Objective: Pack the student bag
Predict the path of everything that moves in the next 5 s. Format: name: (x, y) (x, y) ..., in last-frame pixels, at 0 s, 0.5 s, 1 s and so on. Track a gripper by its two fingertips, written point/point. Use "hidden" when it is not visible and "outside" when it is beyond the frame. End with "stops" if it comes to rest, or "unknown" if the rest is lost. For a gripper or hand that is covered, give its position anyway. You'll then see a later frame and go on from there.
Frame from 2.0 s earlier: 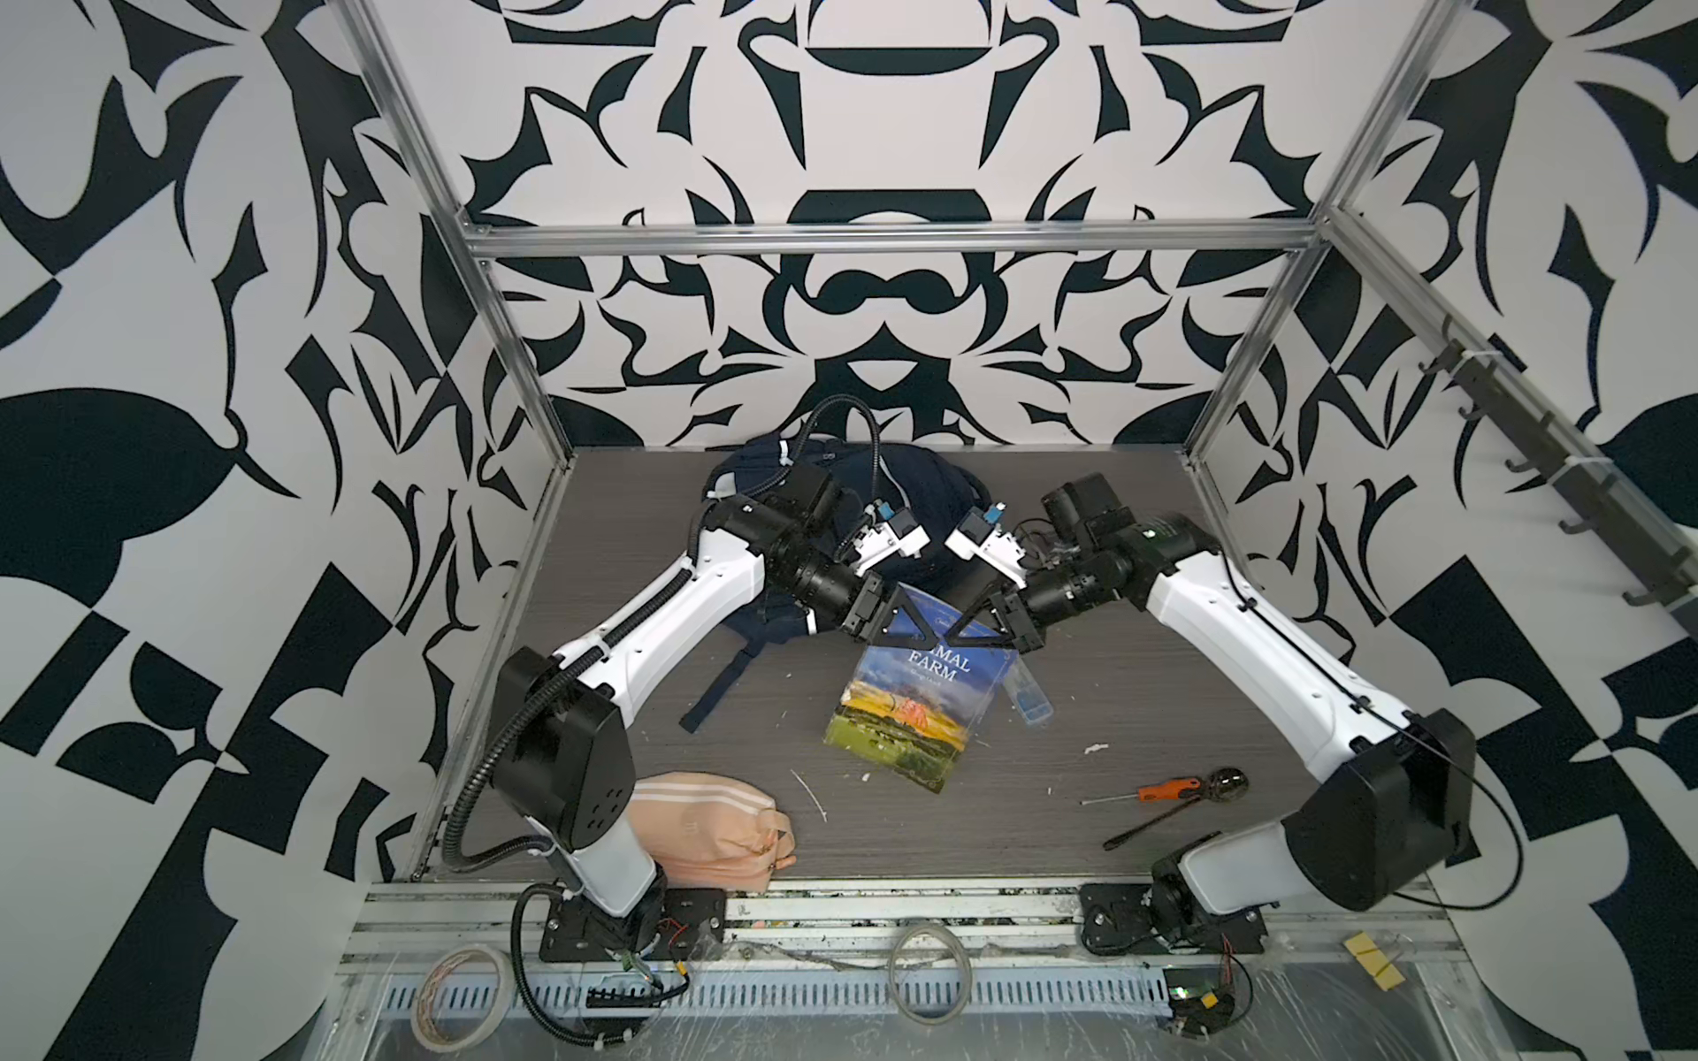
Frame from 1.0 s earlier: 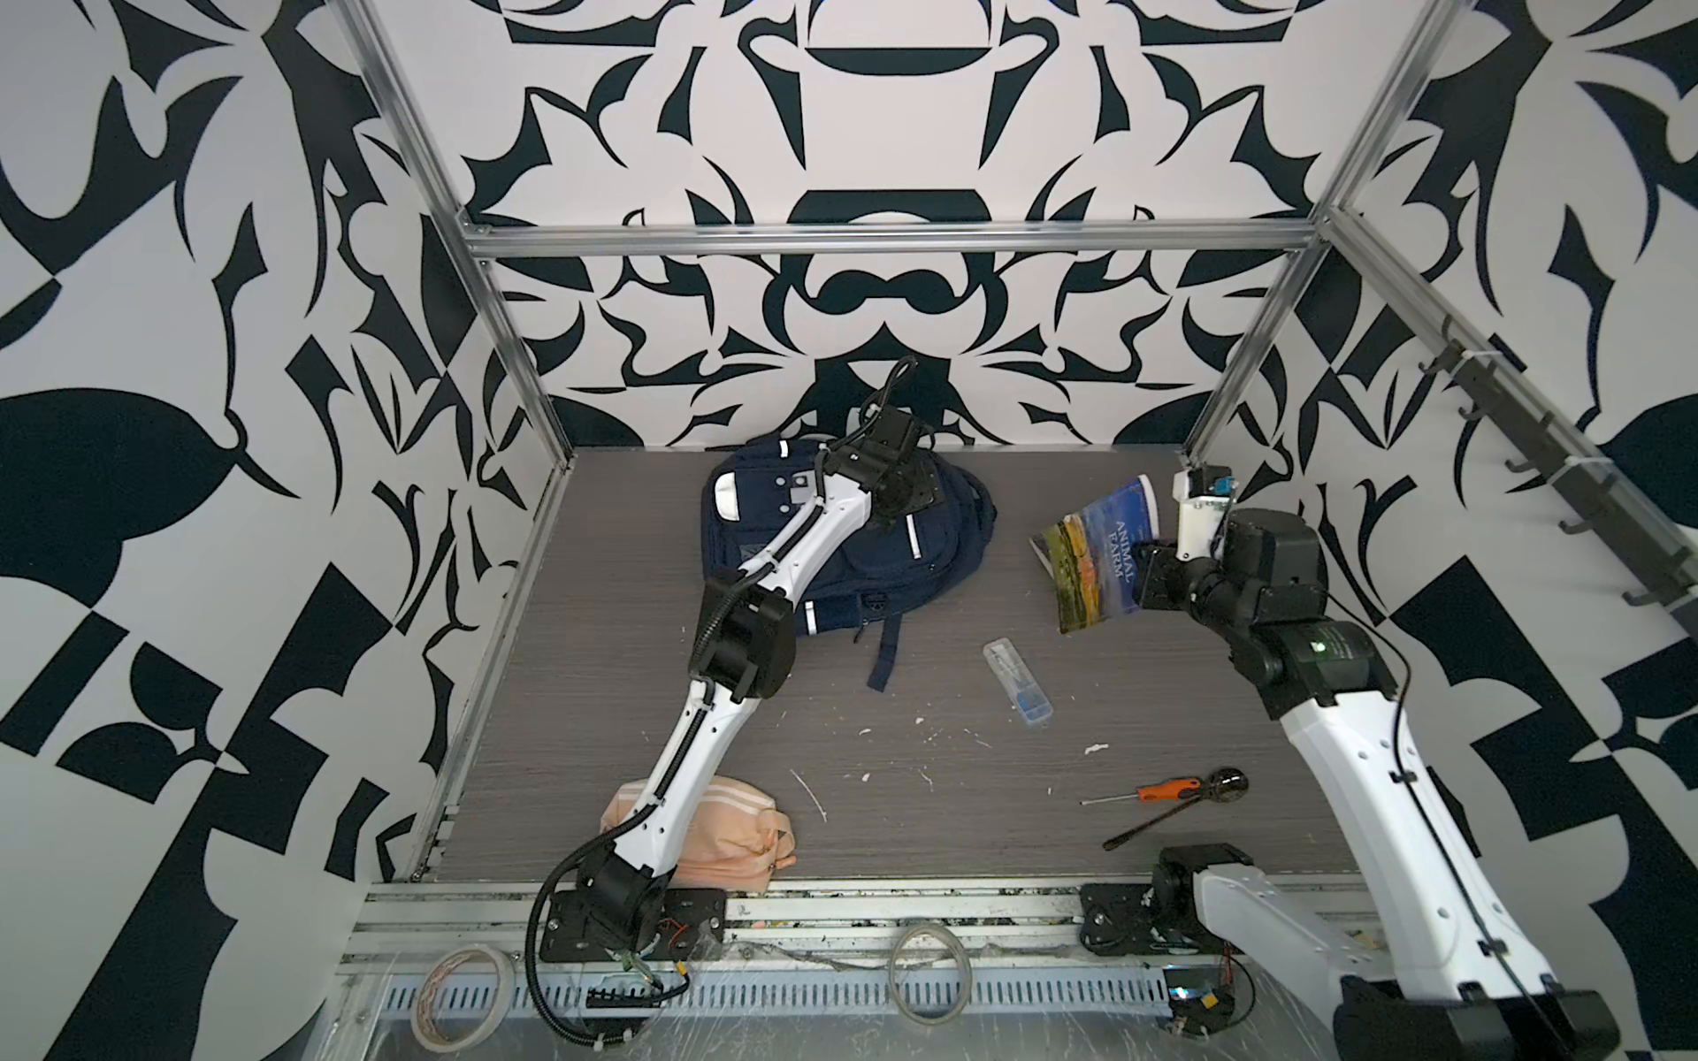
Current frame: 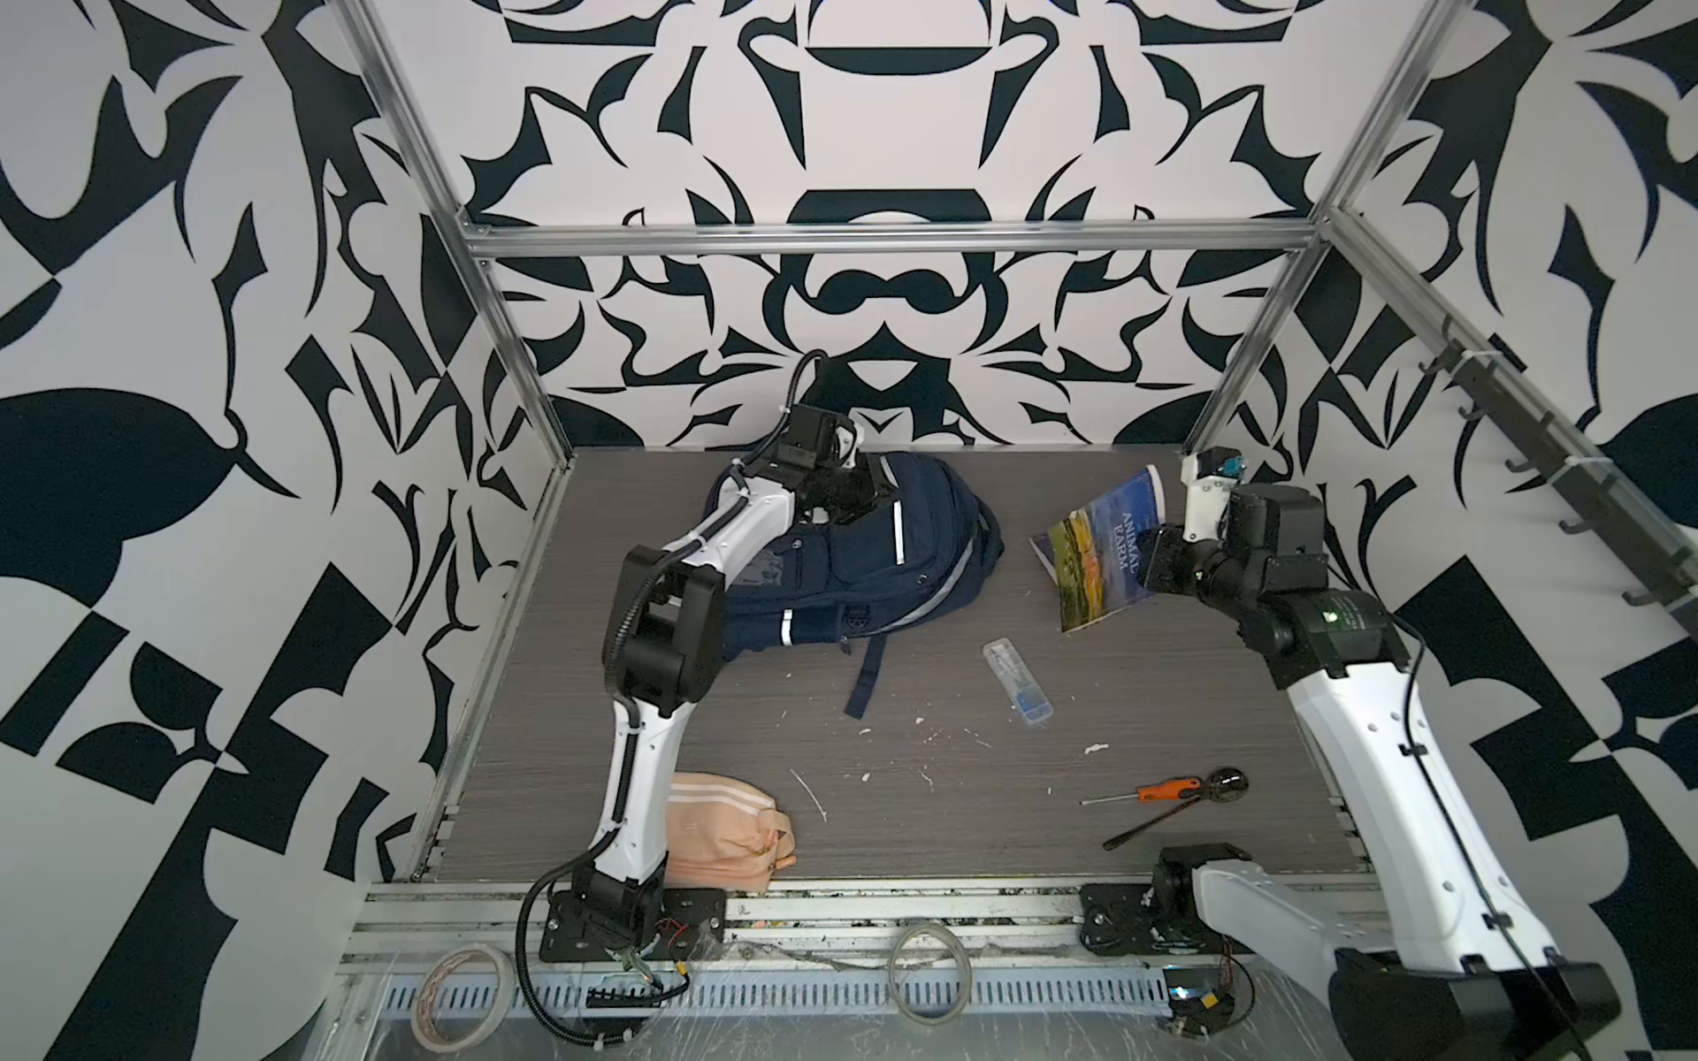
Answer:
navy backpack: (849, 552) (828, 594) (816, 594) (809, 594) (812, 595) (820, 597) (830, 591) (867, 555) (879, 556) (878, 560) (861, 568)
Animal Farm book: (1106, 549) (1104, 536) (1100, 544) (1101, 548) (1100, 548) (1089, 551) (1074, 551) (995, 533) hidden hidden hidden
left gripper: (889, 493)/(881, 504) (860, 546)/(852, 557) (923, 565)/(905, 577) (944, 581)/(922, 592) (925, 589)/(910, 594) (900, 556)/(887, 563) (868, 510)/(859, 520) (867, 456)/(862, 467) (883, 454)/(878, 465) (886, 458)/(881, 468) (868, 468)/(863, 478)
right gripper: (1141, 538)/(1141, 552) (1135, 525)/(1135, 538) (1132, 533)/(1132, 547) (1133, 538)/(1133, 552) (1133, 539)/(1133, 552) (1124, 540)/(1124, 553) (1112, 538)/(1112, 551) (1030, 528)/(1033, 539) (976, 552)/(977, 564) (951, 566)/(952, 582) (968, 543)/(976, 566)

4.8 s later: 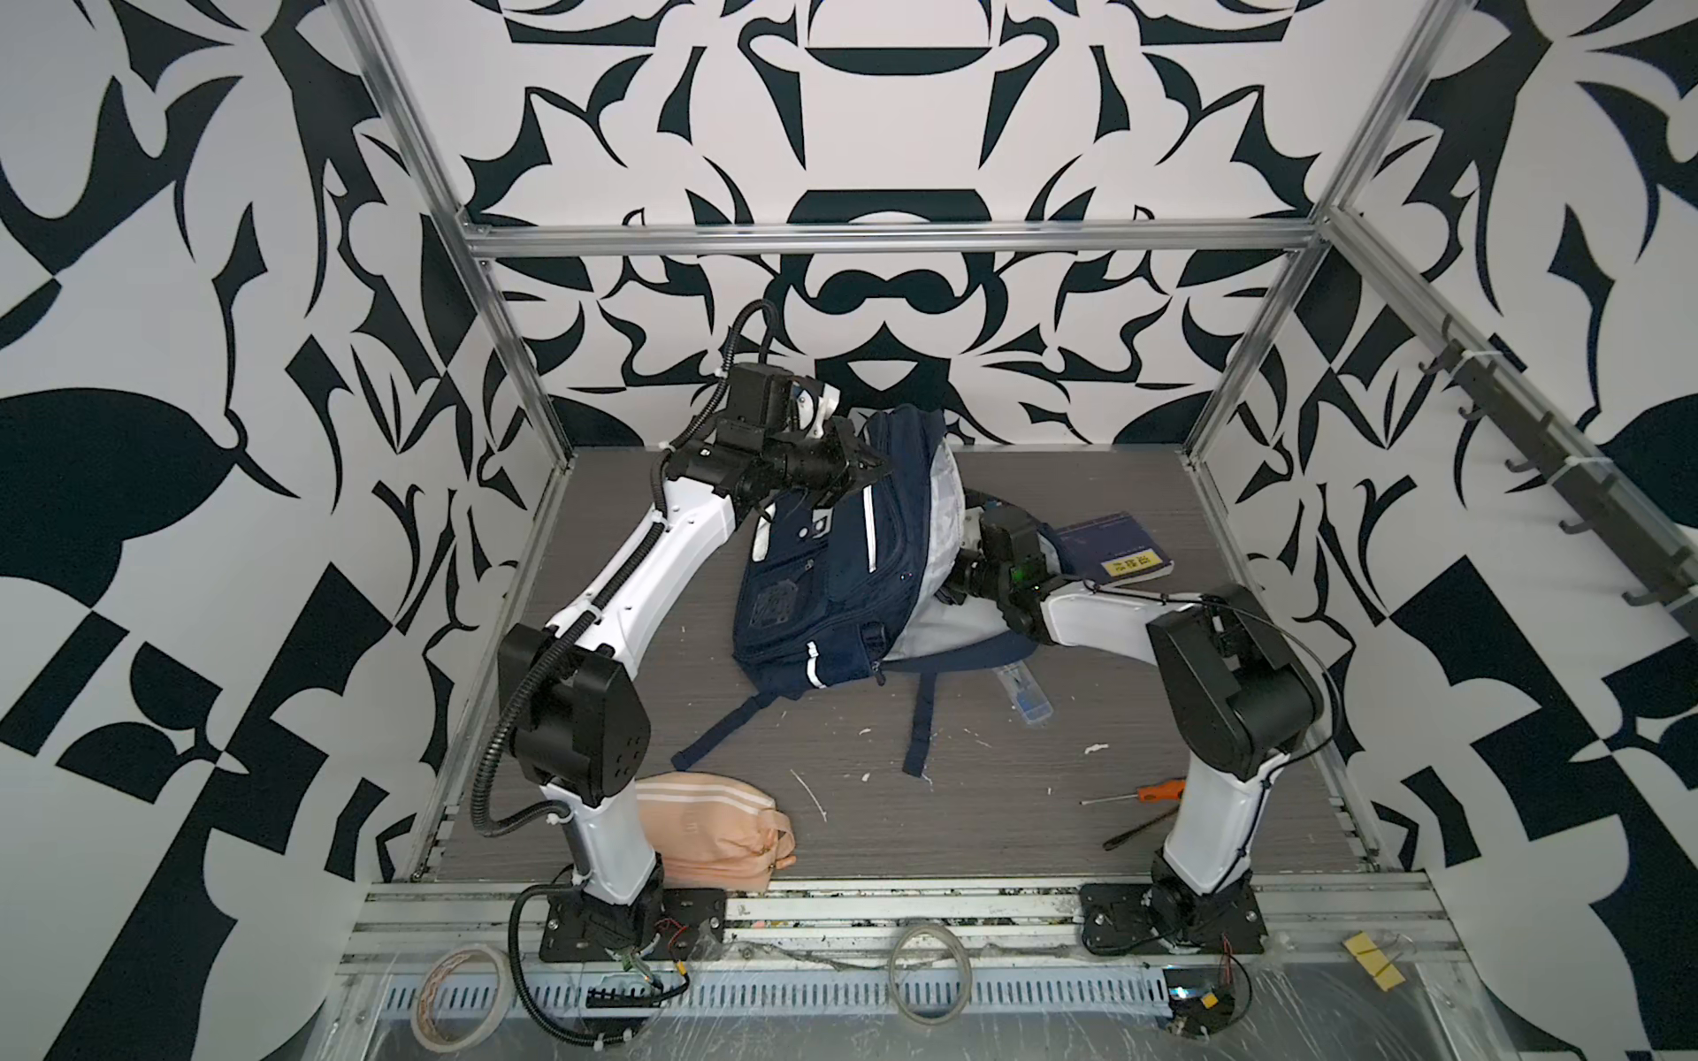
navy backpack: (873, 562) (838, 578) (802, 599) (794, 598) (790, 595) (788, 594) (784, 593) stops
dark blue book with yellow label: (1112, 552) (1098, 554) (1098, 554) (1098, 554) (1098, 554) (1073, 548) (1019, 540) (989, 543) (981, 553) (984, 563) (969, 550)
left gripper: (883, 462)/(878, 472) (838, 480)/(833, 491) (851, 506)/(839, 523) (946, 503)/(932, 528) (1005, 520)/(992, 541) (1023, 532)/(1008, 550) (993, 521)/(979, 538) (970, 509)/(956, 527) (967, 515)/(951, 535) (966, 529)/(952, 547) (954, 530)/(946, 543)
right gripper: (945, 573)/(947, 592) (1016, 483)/(1032, 515) (1120, 537)/(1136, 562) (1132, 549)/(1150, 573) (1133, 532)/(1150, 562) (1107, 507)/(1125, 543) (1048, 491)/(1066, 526) (1021, 503)/(1031, 534) (1017, 521)/(1023, 548) stops

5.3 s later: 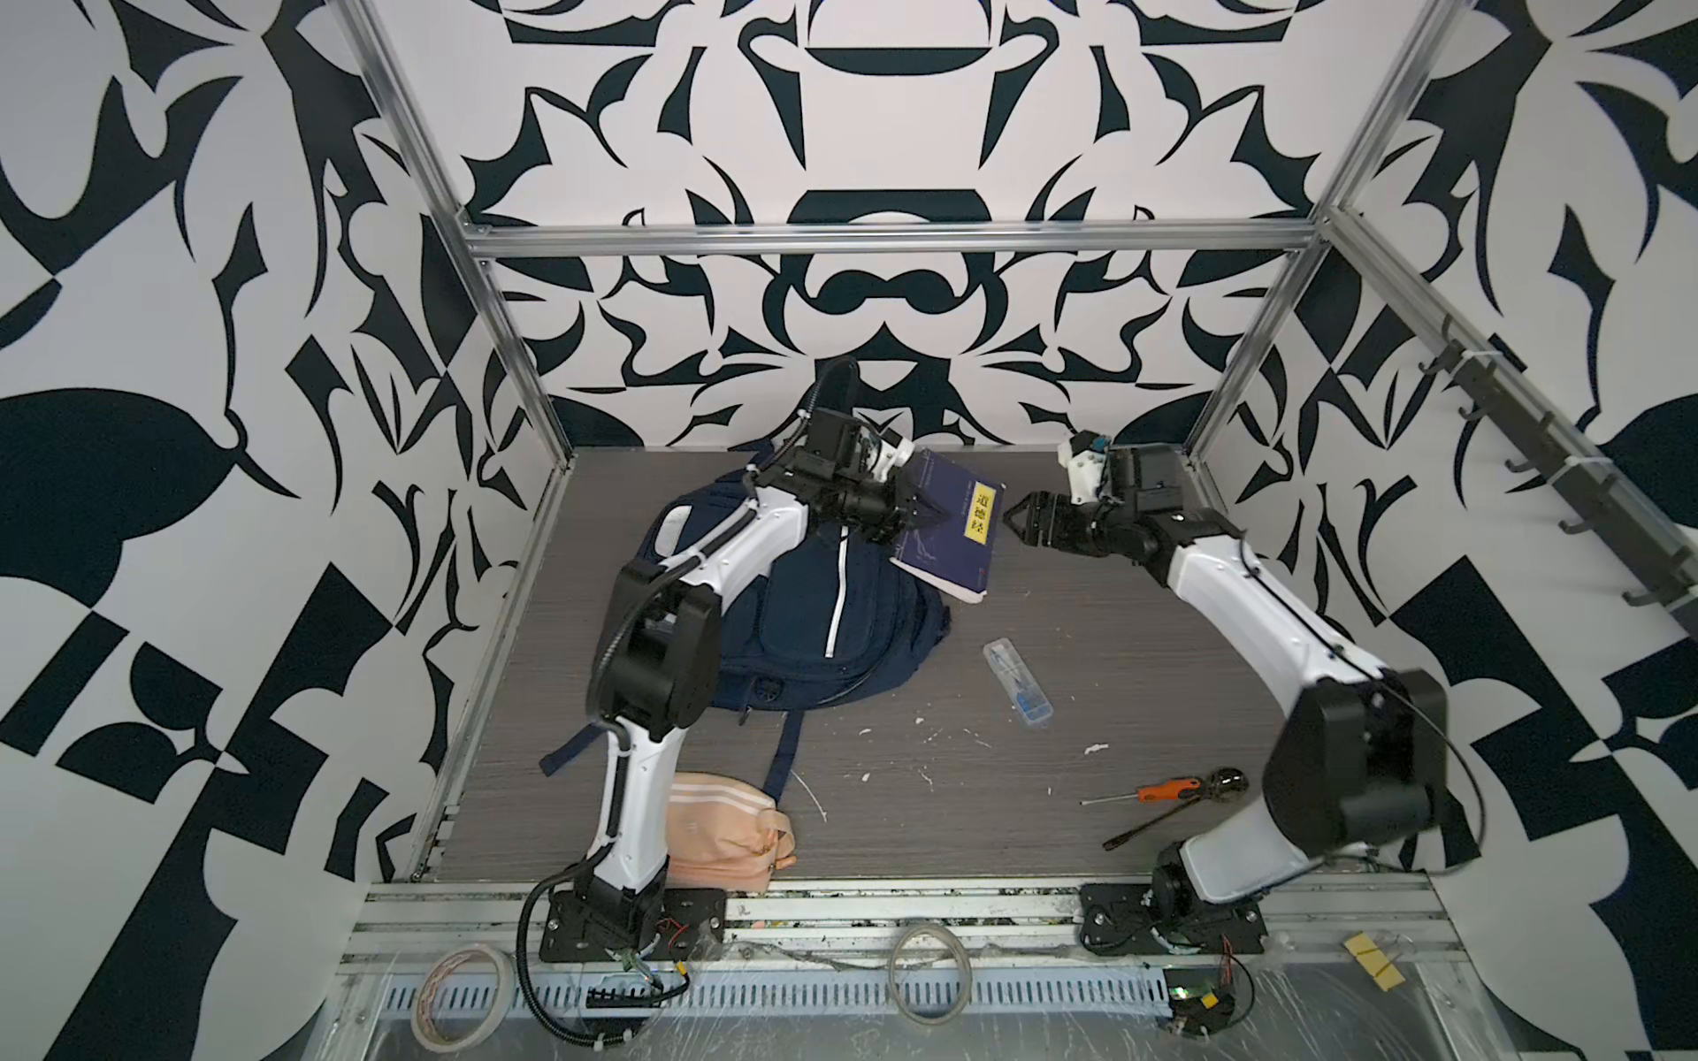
navy backpack: (775, 597) (775, 597) (775, 597) (775, 597) (775, 597) (775, 597) (775, 597) (775, 597) (791, 594) (870, 581) (921, 549)
dark blue book with yellow label: (947, 528) (939, 565) (942, 582) (945, 599) (1003, 577) (1055, 556) (1074, 554) (1065, 559) (1044, 560) (995, 549) (966, 554)
left gripper: (937, 509)/(931, 523) (939, 554)/(931, 565) (942, 569)/(934, 580) (945, 584)/(937, 594) (939, 561)/(923, 575) (932, 556)/(910, 566) (918, 582)/(896, 585) (909, 591)/(891, 593) (905, 570)/(892, 574) (905, 488)/(897, 499) (939, 451)/(934, 462)
right gripper: (1006, 512)/(1016, 536) (1014, 462)/(1037, 483) (990, 500)/(1012, 517) (966, 538)/(987, 552) (1032, 529)/(1044, 540) (1090, 522)/(1097, 534) (1112, 527)/(1115, 540) (1102, 532)/(1105, 545) (1081, 531)/(1084, 545) (1035, 523)/(1037, 536) (1000, 541)/(1000, 554)

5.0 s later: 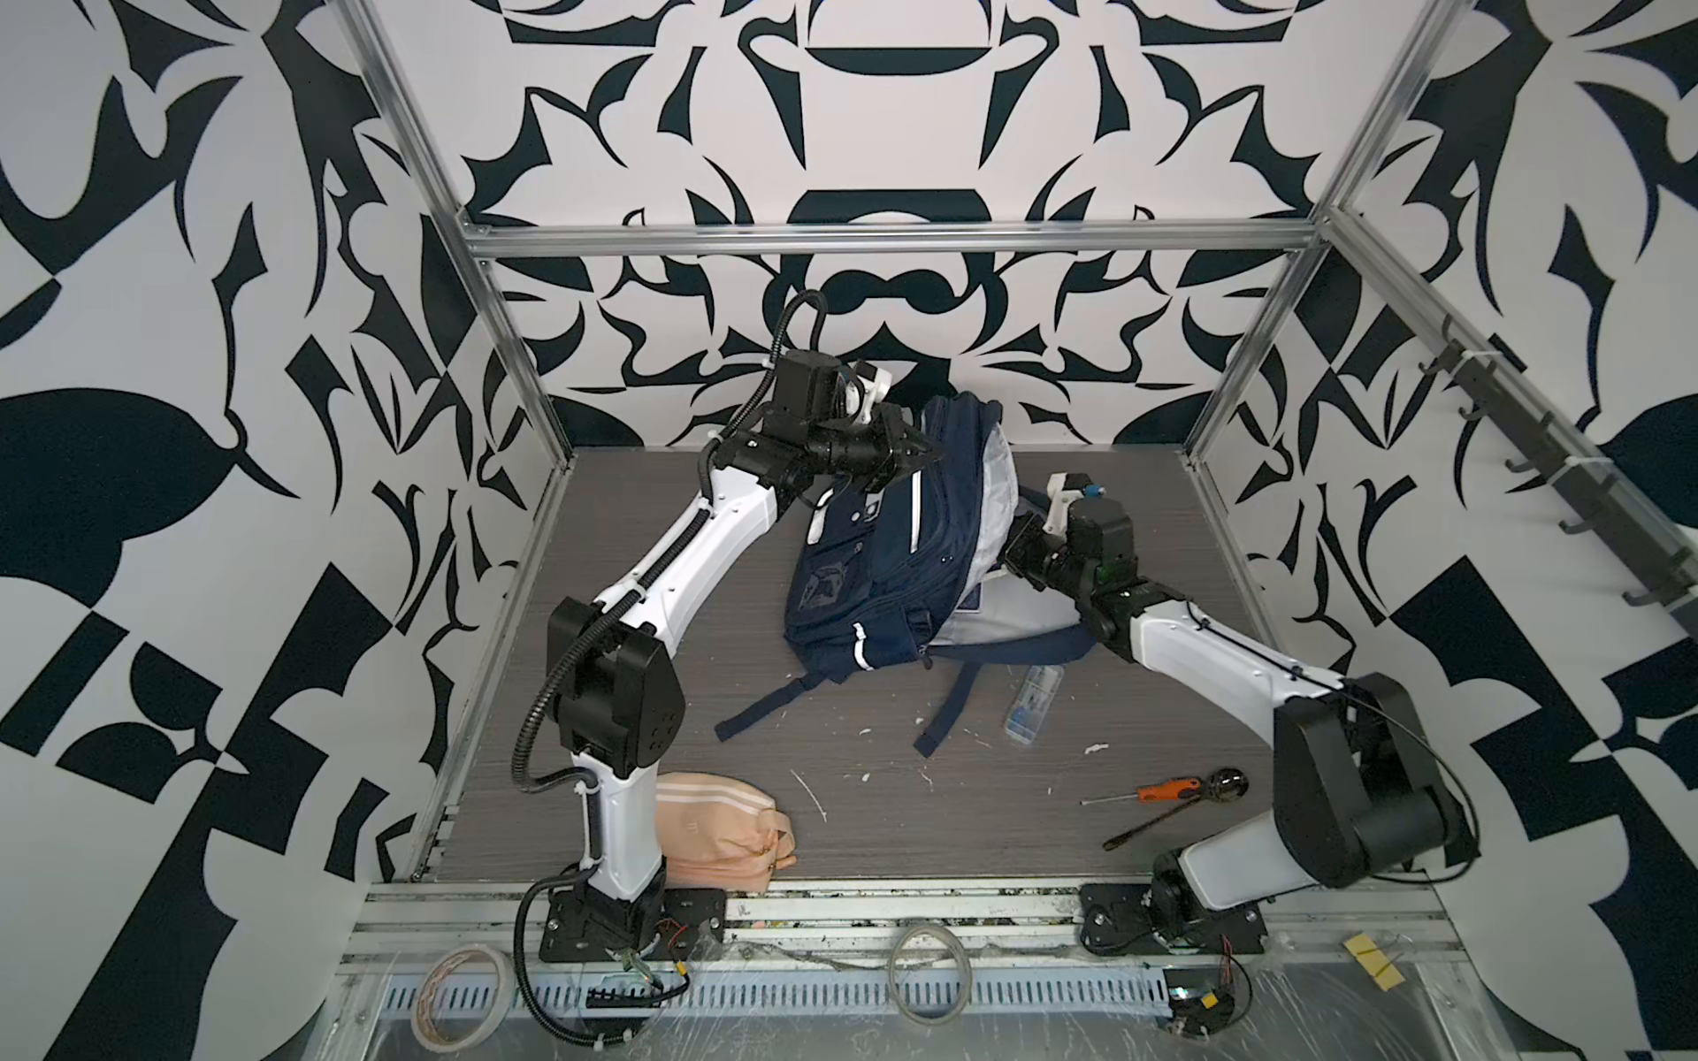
navy backpack: (921, 549) (945, 552) (921, 552) (904, 561) (896, 579) (892, 582) (894, 577) (897, 572) (908, 556) stops
left gripper: (939, 451)/(934, 462) (958, 454)/(952, 464) (938, 457)/(933, 468) (934, 477)/(928, 488) (949, 501)/(937, 517) (923, 527)/(904, 556) (849, 603)/(829, 646) (815, 634)/(797, 672) (817, 636)/(803, 654) (825, 632)/(812, 648) (825, 622)/(813, 637)
right gripper: (1000, 541)/(1000, 554) (995, 581)/(1000, 597) (1003, 533)/(999, 562) (1028, 521)/(1023, 556) (1049, 558)/(1050, 590) (1004, 592)/(1001, 623) (925, 633)/(923, 661) (897, 652)/(894, 679) (897, 658)/(892, 684) (900, 650)/(899, 672) (918, 651)/(921, 676)

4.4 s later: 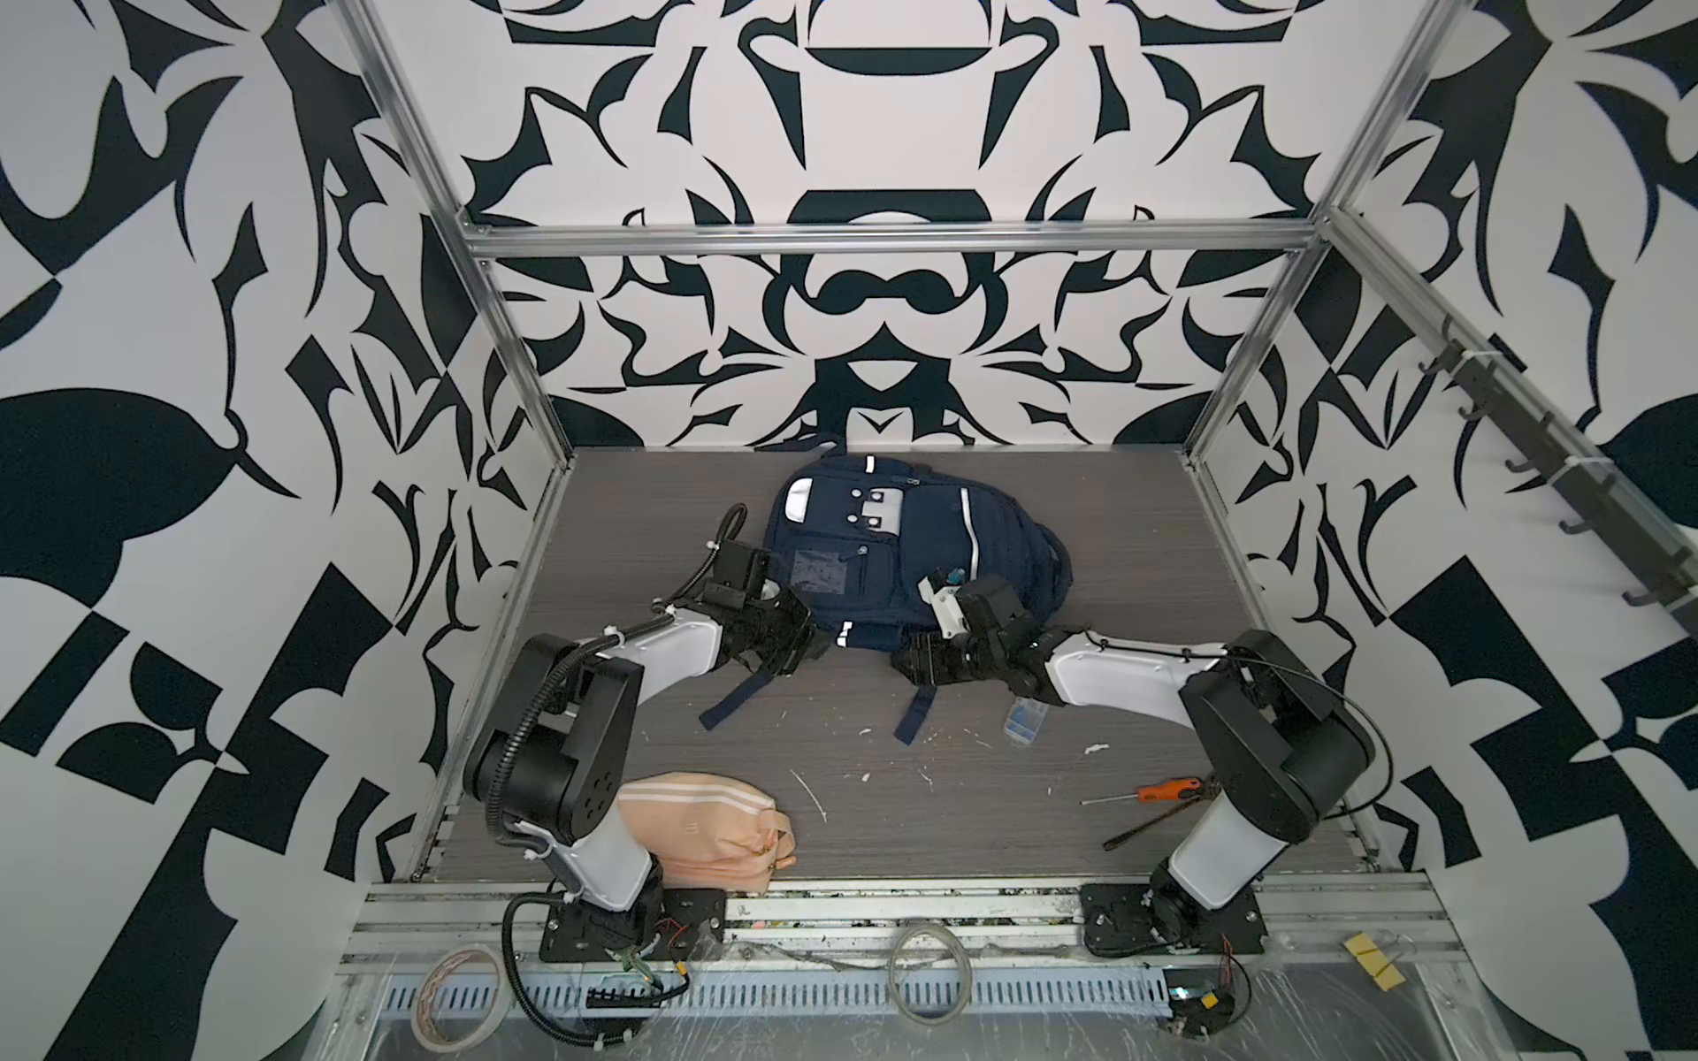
left gripper: (825, 634)/(812, 650) (825, 624)/(813, 639) (825, 614)/(814, 628) (812, 607)/(802, 620) (817, 592)/(808, 605) (830, 579)/(823, 592) (839, 571)/(831, 584) stops
right gripper: (897, 650)/(894, 671) (914, 651)/(916, 676) (932, 652)/(938, 680) (938, 657)/(947, 682) (911, 653)/(925, 675) (900, 640)/(915, 663) (910, 628)/(922, 650) (915, 618)/(926, 638) (917, 610)/(928, 628) (929, 598)/(939, 613) (944, 595)/(952, 609)

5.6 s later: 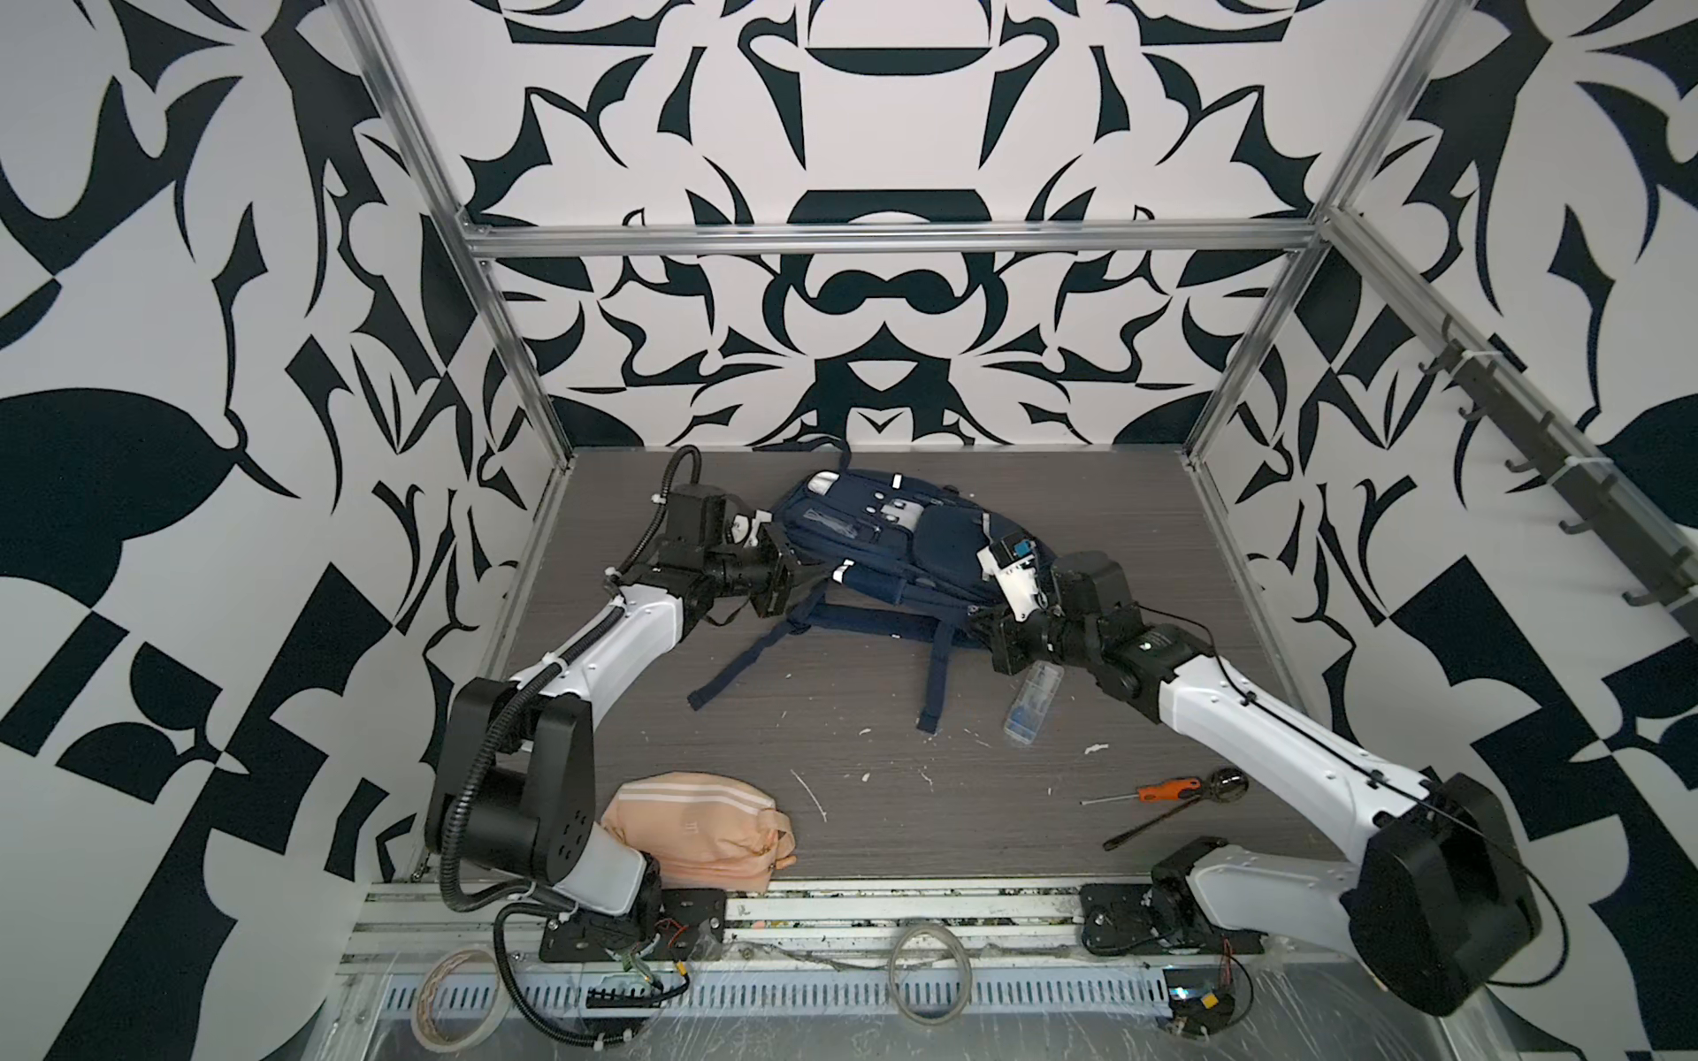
navy backpack: (907, 554) (862, 547) (862, 546) (862, 557) (875, 552) (868, 554) (850, 559) (831, 558) stops
left gripper: (820, 565)/(812, 578) (765, 565)/(755, 581) (740, 509)/(722, 562) (823, 618)/(807, 679) (832, 623)/(819, 652) (826, 625)/(816, 641) (798, 622)/(790, 637) (780, 619)/(772, 635) stops
right gripper: (971, 618)/(982, 634) (966, 608)/(977, 624) (950, 621)/(960, 639) (910, 647)/(923, 671) (910, 652)/(923, 676) (926, 650)/(938, 673) (945, 640)/(956, 661) (945, 634)/(954, 655) (955, 642)/(961, 663) (966, 650)/(967, 672) (945, 660)/(958, 682)

